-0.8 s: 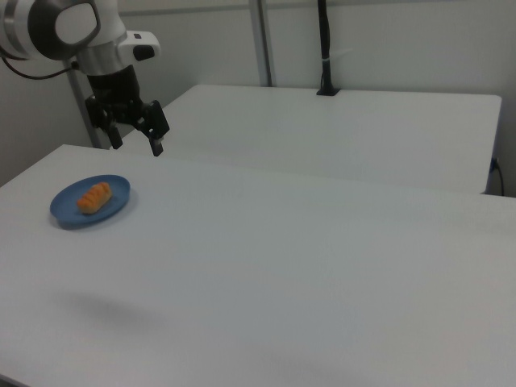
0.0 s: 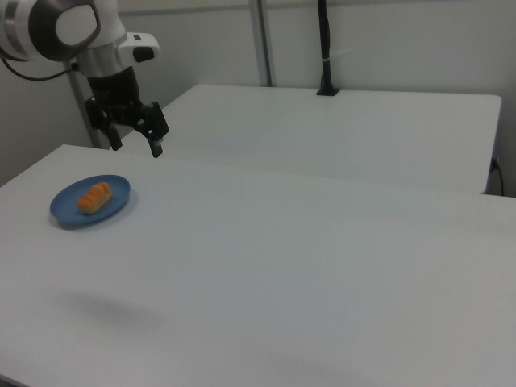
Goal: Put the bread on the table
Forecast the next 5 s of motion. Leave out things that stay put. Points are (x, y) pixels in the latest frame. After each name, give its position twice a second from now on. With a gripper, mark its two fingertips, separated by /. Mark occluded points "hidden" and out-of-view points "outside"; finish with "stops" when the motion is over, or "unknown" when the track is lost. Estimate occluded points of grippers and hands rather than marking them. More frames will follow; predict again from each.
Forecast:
bread roll: (94, 198) (94, 198) (94, 198) (94, 198) (94, 198) (94, 198) (94, 198) (94, 198) (94, 194) (82, 189) (56, 183)
gripper: (157, 155)/(120, 149) (139, 169)/(102, 165) (118, 157)/(85, 153) (107, 153)/(76, 150) (104, 167)/(77, 164) (105, 183)/(79, 179) (104, 191)/(79, 188) (103, 197)/(83, 196) (101, 199)/(91, 199) (101, 187)/(90, 187) (71, 175)/(60, 174)

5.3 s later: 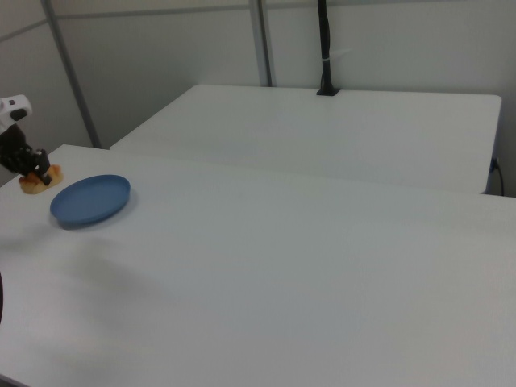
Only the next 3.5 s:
bread roll: (41, 179) (22, 216) (3, 253) (3, 267) (4, 280) stops
gripper: (48, 182)/(37, 182) (18, 216)/(4, 216) (3, 255)/outside (5, 279)/outside (10, 285)/outside (15, 271)/outside (33, 208)/(6, 201) (83, 160)/(61, 149)

